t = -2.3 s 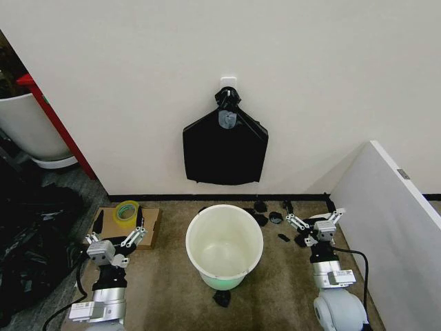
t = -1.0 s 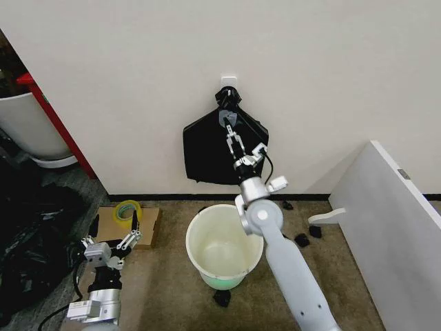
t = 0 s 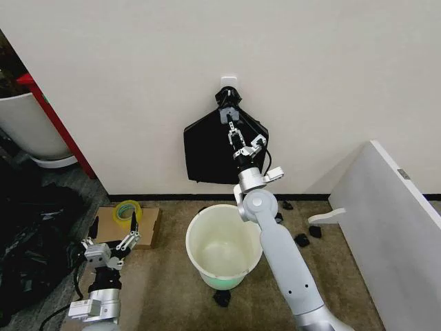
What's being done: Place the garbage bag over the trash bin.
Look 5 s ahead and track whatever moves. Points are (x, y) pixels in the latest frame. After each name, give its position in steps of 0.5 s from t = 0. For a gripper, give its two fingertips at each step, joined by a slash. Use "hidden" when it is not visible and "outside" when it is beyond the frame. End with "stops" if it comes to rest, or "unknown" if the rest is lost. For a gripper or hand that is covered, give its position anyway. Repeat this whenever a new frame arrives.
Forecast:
black garbage bag with grey edge: (226, 146) (227, 146) (224, 155) (221, 166) (218, 177) (221, 176) (226, 175) (227, 176) (228, 176) (229, 177) (218, 172)
robot's left gripper: (98, 218)/(132, 214) (98, 219)/(132, 214) (96, 217)/(130, 212) (96, 217)/(131, 212) (95, 216)/(130, 211) (97, 217)/(132, 212) (97, 217)/(132, 213) (98, 217)/(133, 213) (99, 218)/(134, 213) (104, 210)/(138, 207) (157, 181)/(184, 198)
robot's right gripper: (230, 117)/(229, 116) (229, 127)/(229, 127) (219, 190)/(219, 190) (209, 238)/(209, 238) (210, 243)/(210, 243) (220, 237)/(213, 249) (246, 219)/(229, 241) (264, 189)/(241, 194) (254, 190)/(244, 193) (251, 191)/(251, 191) (235, 182)/(235, 182)

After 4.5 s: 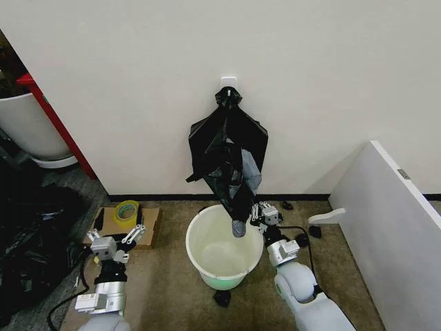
black garbage bag with grey edge: (229, 177) (218, 172) (217, 172) (216, 172) (213, 169) (208, 158) (199, 170) (203, 193) (208, 203) (220, 197) (223, 219)
robot's left gripper: (104, 210)/(138, 207) (157, 181)/(184, 198) (176, 159)/(196, 183) (190, 167)/(198, 182) (187, 172)/(187, 172) (164, 152)/(164, 152) (143, 171)/(144, 171) (156, 165)/(156, 165) (170, 174)/(170, 175) (177, 173)/(177, 174) (188, 198)/(188, 198)
robot's right gripper: (251, 191)/(251, 191) (235, 182)/(235, 182) (230, 181)/(230, 181) (228, 181)/(228, 181) (229, 181)/(229, 181) (241, 180)/(241, 180) (244, 199)/(244, 199) (251, 192)/(251, 192) (256, 194)/(256, 194) (270, 177)/(270, 177) (257, 202)/(257, 202)

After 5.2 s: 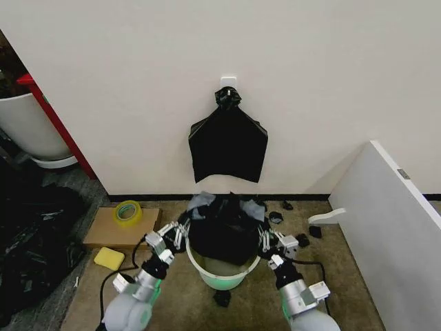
black garbage bag with grey edge: (225, 228) (227, 241) (223, 252) (228, 261) (228, 262) (227, 261) (226, 260) (225, 260) (225, 260) (226, 259) (227, 256)
robot's left gripper: (191, 211)/(191, 211) (183, 243)/(183, 243) (175, 261)/(176, 261) (183, 268)/(184, 268) (184, 261)/(184, 261) (166, 265)/(178, 265) (140, 257)/(171, 258) (135, 221)/(166, 216) (133, 223)/(163, 214) stops
robot's right gripper: (260, 218)/(260, 218) (269, 262)/(269, 262) (266, 281)/(265, 281) (276, 286)/(276, 286) (276, 280)/(276, 280) (276, 284)/(262, 288) (289, 272)/(259, 280) (270, 210)/(245, 219) (255, 204)/(238, 217) (251, 209)/(242, 217) (250, 218)/(249, 218)

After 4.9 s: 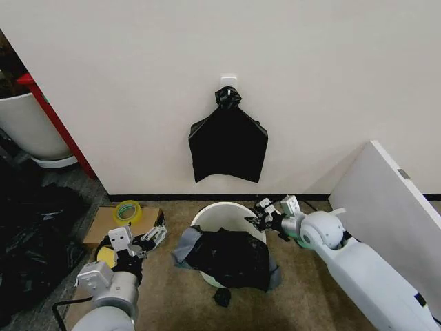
black garbage bag with grey edge: (227, 257) (225, 254) (223, 250) (221, 247) (218, 246) (219, 246) (220, 246) (223, 243) (226, 241) stops
white plastic trash bin: (227, 244) (233, 244) (239, 244) (243, 243) (239, 243) stops
robot's left gripper: (131, 224)/(161, 215) (130, 225)/(160, 215) (130, 224)/(160, 215) (129, 224)/(160, 214) (131, 225)/(160, 215) (131, 227)/(161, 217) (138, 225)/(166, 217) (180, 227)/(203, 222) (196, 239)/(220, 240) (197, 228)/(222, 230) (206, 234)/(230, 237)
robot's right gripper: (248, 216)/(246, 217) (267, 233)/(267, 233) (275, 244)/(275, 244) (279, 250)/(274, 246) (252, 212)/(230, 213) (240, 227)/(220, 233) (240, 232)/(235, 233) (241, 234)/(241, 234) (253, 232)/(253, 232) (260, 227)/(260, 227) (259, 229)/(259, 229)

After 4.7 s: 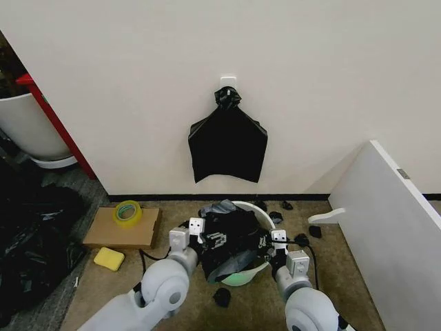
black garbage bag with grey edge: (229, 239) (229, 240) (227, 241) (219, 236) (215, 225) (216, 221) (213, 216) stops
white plastic trash bin: (238, 243) (238, 243) (236, 244) (225, 248) (212, 244) (213, 232) (211, 224) (208, 217) stops
robot's left gripper: (201, 228)/(226, 230) (207, 235)/(227, 237) (205, 239)/(211, 239) (184, 241)/(185, 241) (177, 222)/(177, 222) (180, 210)/(180, 210) (175, 205)/(175, 205) (174, 205)/(174, 205) (172, 207)/(172, 207) stops
robot's right gripper: (260, 228)/(259, 228) (258, 229)/(258, 229) (256, 230)/(256, 230) (250, 216)/(250, 216) (269, 217)/(269, 217) (255, 239)/(255, 239) (238, 244)/(238, 244) (267, 243)/(259, 259) (268, 230)/(251, 261) (250, 234)/(242, 248) (243, 242)/(243, 242)

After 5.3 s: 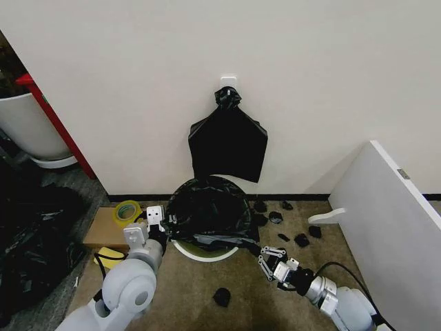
black garbage bag with grey edge: (210, 215) (214, 219) (218, 217) (209, 208) (201, 199) (199, 197) (200, 197) (202, 197) (206, 200) (212, 211) (218, 214)
white plastic trash bin: (209, 220) (213, 217) (216, 214) (207, 205) (198, 197) (197, 195) (198, 195) (201, 197) (206, 201) (211, 211) (217, 215)
robot's left gripper: (173, 209)/(174, 209) (179, 205)/(179, 205) (179, 205)/(180, 205) (166, 196)/(167, 196) (164, 193)/(165, 193) (163, 191)/(163, 191) (164, 192)/(164, 192) (167, 192)/(167, 191) (171, 196)/(171, 196) (175, 203)/(175, 203) (181, 207)/(182, 207)
robot's right gripper: (244, 243)/(244, 243) (233, 281)/(233, 281) (247, 256)/(247, 256) (246, 263)/(244, 274) (246, 227)/(233, 238) (236, 233)/(224, 241) (229, 236)/(225, 240) (232, 246)/(232, 246) (255, 228)/(254, 229) (288, 211)/(274, 215) (261, 197)/(242, 206)

